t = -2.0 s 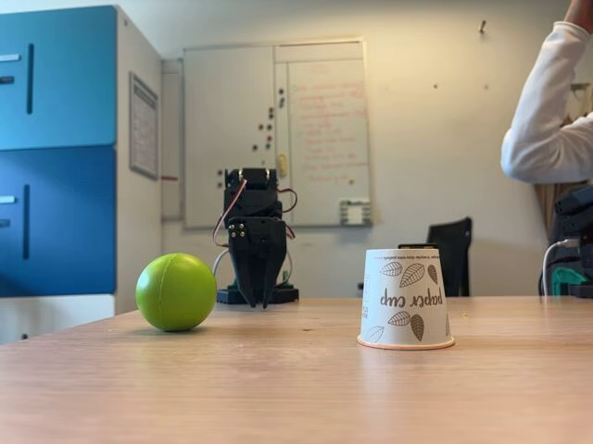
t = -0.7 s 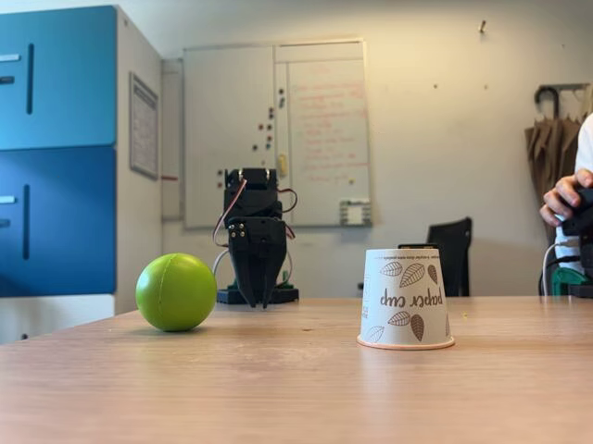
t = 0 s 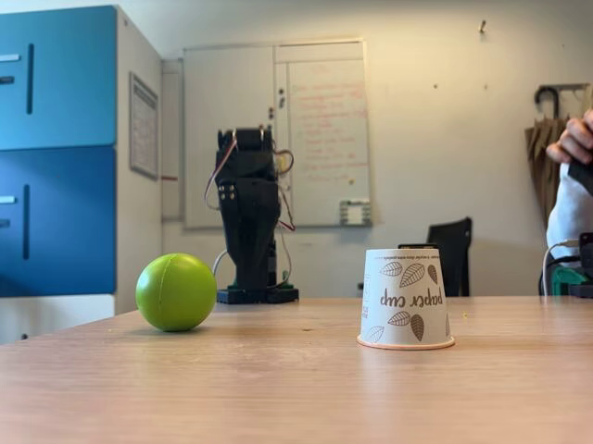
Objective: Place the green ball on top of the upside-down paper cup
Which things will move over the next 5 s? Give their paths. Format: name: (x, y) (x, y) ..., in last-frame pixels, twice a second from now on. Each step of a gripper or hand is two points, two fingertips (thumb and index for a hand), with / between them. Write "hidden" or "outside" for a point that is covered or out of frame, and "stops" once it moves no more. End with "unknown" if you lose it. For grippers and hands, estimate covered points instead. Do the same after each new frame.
green ball: (176, 292) (176, 292) (176, 292) (176, 292) (176, 292) (176, 292) (179, 272) (198, 173) (315, 69) (410, 133) (422, 203)
human hand: (591, 141)/(587, 159) (591, 107)/(591, 118) outside outside outside outside outside outside outside outside outside
gripper: (250, 270)/(248, 270) (240, 209)/(218, 208) (240, 221)/(175, 221) (240, 261)/(160, 261) (215, 289)/(134, 290) (210, 304)/(144, 305) (208, 305)/(160, 305) (221, 196)/(170, 195) (347, 71)/(298, 63) (443, 131)/(399, 125) (454, 206)/(410, 204)

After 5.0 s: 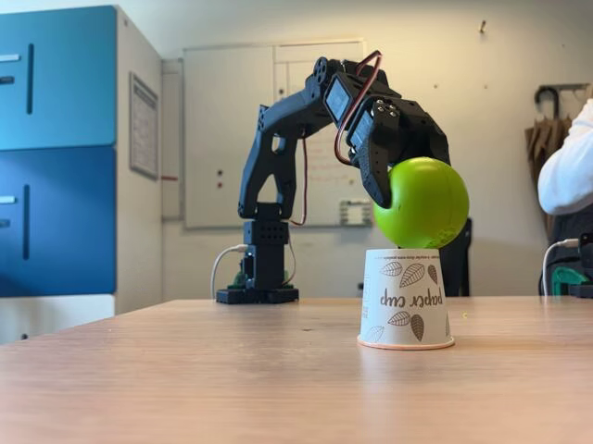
green ball: (422, 203) (402, 207) (395, 210) (398, 209) (397, 210) (402, 210) stops
human hand: outside outside outside outside outside (591, 124)/(587, 136) (591, 167)/(584, 179) (591, 188)/(582, 200) outside outside outside
gripper: (454, 206)/(410, 204) (437, 208)/(387, 206) (436, 219)/(373, 217) (435, 211)/(363, 209) (419, 165)/(343, 157) (300, 149)/(262, 146) (238, 265)/(238, 265) (253, 306)/(253, 306) stops

